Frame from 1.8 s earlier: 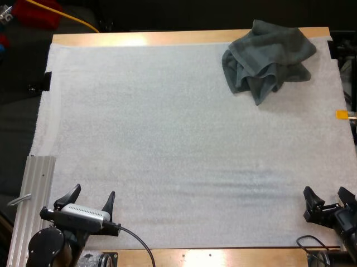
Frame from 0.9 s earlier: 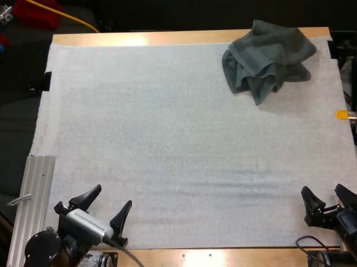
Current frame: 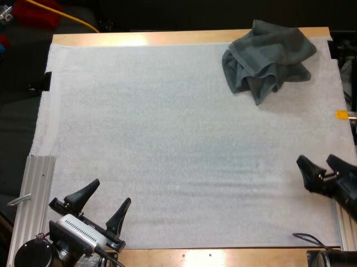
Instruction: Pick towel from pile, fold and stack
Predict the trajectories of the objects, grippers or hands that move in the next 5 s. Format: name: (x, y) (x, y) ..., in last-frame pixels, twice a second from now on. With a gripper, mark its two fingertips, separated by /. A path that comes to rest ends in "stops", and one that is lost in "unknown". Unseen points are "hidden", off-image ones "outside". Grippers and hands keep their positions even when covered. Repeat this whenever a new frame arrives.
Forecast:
dark gray towel: (268, 57) (268, 57) (268, 57) (268, 57) (268, 57) (268, 57) (268, 55) (269, 50) (269, 44) (273, 41) (275, 35)
robot's right gripper: (300, 161)/(334, 152) (285, 130)/(315, 122) (264, 111)/(292, 109) (258, 98)/(284, 98) (250, 91)/(275, 91) (256, 91)/(270, 91) (263, 86)/(263, 86) (272, 71)/(273, 71) (282, 23)/(282, 22) (288, 0)/(289, 0) outside

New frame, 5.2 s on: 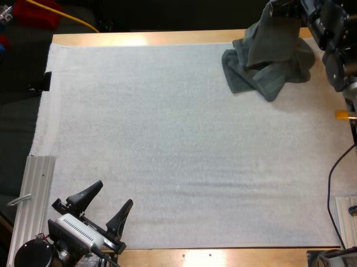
dark gray towel: (274, 32) (274, 39) (233, 76) (219, 102) (214, 123) (211, 141) stops
robot's right gripper: outside outside (241, 26)/(242, 26) (222, 78)/(222, 78) (211, 129)/(211, 129) (189, 160)/(195, 147) (199, 158)/(218, 128) (211, 163)/(233, 135) (200, 175)/(220, 149) (181, 191)/(198, 167) (174, 185)/(193, 166)

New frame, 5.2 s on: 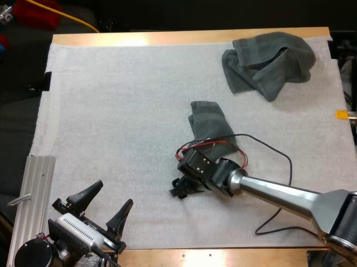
dark gray towel: (210, 140) (211, 139) (213, 138) (216, 137) (221, 140) stops
robot's right gripper: (179, 185)/(198, 166) (185, 170)/(200, 159) (195, 161)/(195, 161) (210, 159)/(210, 158) (240, 173)/(240, 172) (235, 194)/(236, 191) (220, 191)/(229, 174) (226, 175)/(240, 162) (234, 191)/(247, 180) (229, 184)/(243, 173) (231, 177)/(241, 170)

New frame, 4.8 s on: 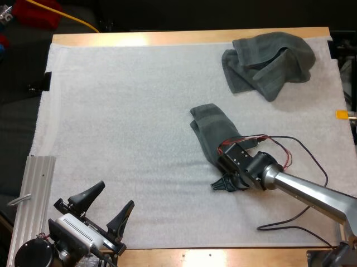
dark gray towel: (221, 142) (221, 141) (221, 138) (221, 138) (221, 137) (219, 128) (214, 122) (194, 124) (158, 122) (151, 134) (164, 155)
robot's right gripper: (230, 179)/(242, 171) (238, 172)/(239, 171) (239, 164)/(240, 164) (236, 168)/(241, 164) (238, 166)/(239, 165) (237, 135)/(238, 134) (221, 86)/(222, 85) (184, 115)/(185, 113) (149, 88)/(150, 86) (146, 120)/(147, 119) (181, 129)/(182, 128)

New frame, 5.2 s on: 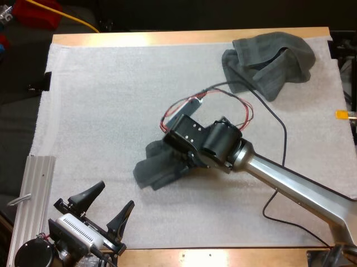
dark gray towel: (169, 164) (175, 161) (180, 159) (180, 159) (180, 159) (180, 159) (180, 159) (180, 158) (180, 153) (189, 147) (194, 160)
robot's left gripper: (106, 189)/(131, 206) (106, 189)/(131, 206) (112, 204)/(135, 216) (124, 187)/(145, 189) (137, 187)/(155, 182) (144, 185)/(161, 177) (151, 183)/(164, 176) (157, 178)/(158, 177) (155, 163)/(155, 163) (157, 134)/(157, 134) (156, 155)/(156, 155)
robot's right gripper: (194, 138)/(195, 137) (226, 166)/(227, 165) (239, 175)/(240, 174) (233, 175)/(233, 174) (232, 175)/(233, 174) (232, 175)/(233, 174) (232, 175)/(233, 174) (232, 175)/(233, 174) (229, 159)/(230, 158) (231, 130)/(232, 129) (236, 140)/(237, 139)

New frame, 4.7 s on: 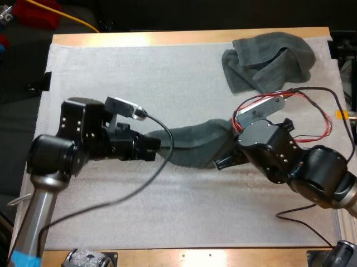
dark gray towel: (196, 144) (193, 171) (190, 198) (193, 207) (200, 200) (203, 189) (201, 181) (201, 177) (201, 176) (200, 174) (200, 171)
robot's left gripper: (161, 140)/(161, 140) (154, 164)/(154, 164) (155, 198)/(155, 198) (153, 216)/(153, 216) (167, 196)/(167, 196) (171, 178)/(171, 178) (168, 155)/(168, 155) (171, 143)/(171, 143) (162, 143)/(174, 141) (163, 132)/(181, 130) (169, 124)/(186, 121)
robot's right gripper: (234, 125)/(235, 124) (234, 153)/(235, 152) (237, 190)/(238, 188) (240, 202)/(241, 201) (249, 171)/(250, 170) (239, 153)/(240, 152) (237, 145)/(238, 144) (234, 137)/(235, 137) (235, 133)/(236, 132) (219, 124)/(238, 117) (222, 125)/(241, 116)

